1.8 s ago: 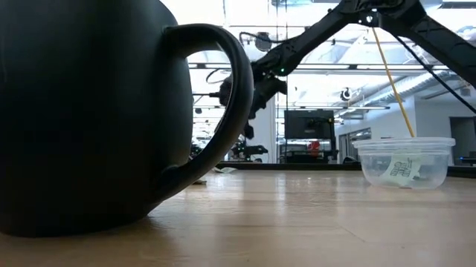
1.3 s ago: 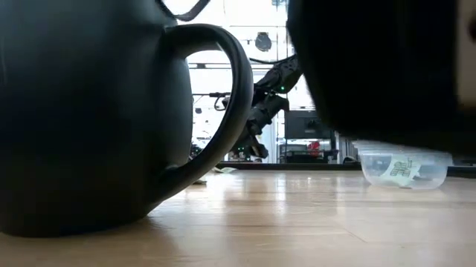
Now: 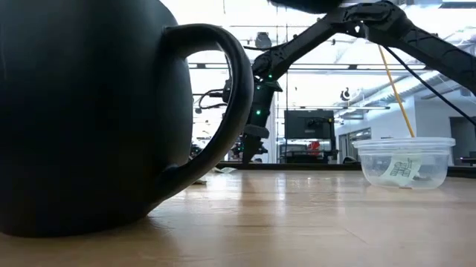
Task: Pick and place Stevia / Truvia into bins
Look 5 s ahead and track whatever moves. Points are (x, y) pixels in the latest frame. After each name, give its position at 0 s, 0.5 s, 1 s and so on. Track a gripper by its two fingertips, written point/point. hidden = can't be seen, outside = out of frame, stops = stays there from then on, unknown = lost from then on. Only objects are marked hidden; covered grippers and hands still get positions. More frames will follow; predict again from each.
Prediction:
right gripper: (242, 163)/(246, 165) (233, 164)/(237, 165) (251, 164)/(254, 165) (253, 143)/(257, 146) (230, 125)/(235, 128) (228, 150)/(232, 152) (232, 161)/(235, 163) (225, 156)/(229, 158) (216, 147)/(221, 149) (212, 156)/(217, 158) (223, 162)/(227, 164)

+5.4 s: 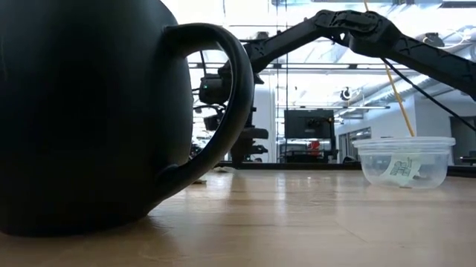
pale green sweetener packet: (225, 170) (229, 168) (233, 167) (244, 170) stops
right gripper: (234, 166)/(237, 168) (229, 167)/(233, 169) (225, 168)/(229, 170) (245, 168)/(247, 171) (254, 171)/(257, 174) (231, 139)/(235, 142) (238, 150)/(243, 153) (246, 161)/(250, 164) (252, 170)/(256, 173) (252, 170)/(255, 172) (247, 164)/(251, 167)

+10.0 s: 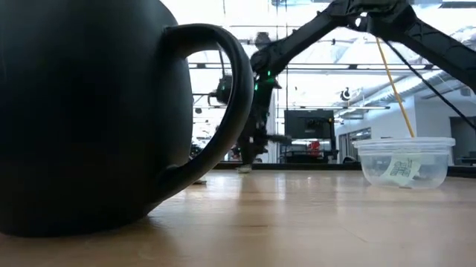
pale green sweetener packet: (244, 169) (254, 171) (269, 172) (273, 172) (274, 172) (279, 166) (303, 127) (356, 127) (390, 158) (396, 165) (399, 166)
right gripper: (245, 165)/(248, 168) (259, 168)/(262, 170) (273, 156)/(276, 158) (273, 161)/(276, 164) (272, 169)/(275, 172) (275, 164)/(277, 167) (296, 122)/(299, 124) (350, 122)/(354, 124) (383, 151)/(389, 153) (371, 127)/(378, 129) (334, 47)/(338, 48)

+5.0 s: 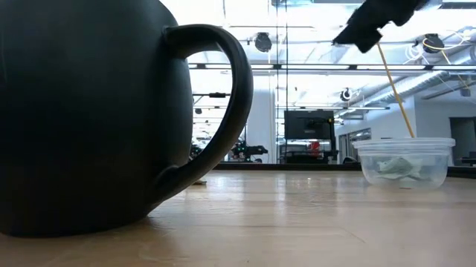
right gripper: (332, 42)/(335, 43) (362, 53)/(365, 55) (365, 73)/(367, 75) (361, 84)/(363, 87) stops

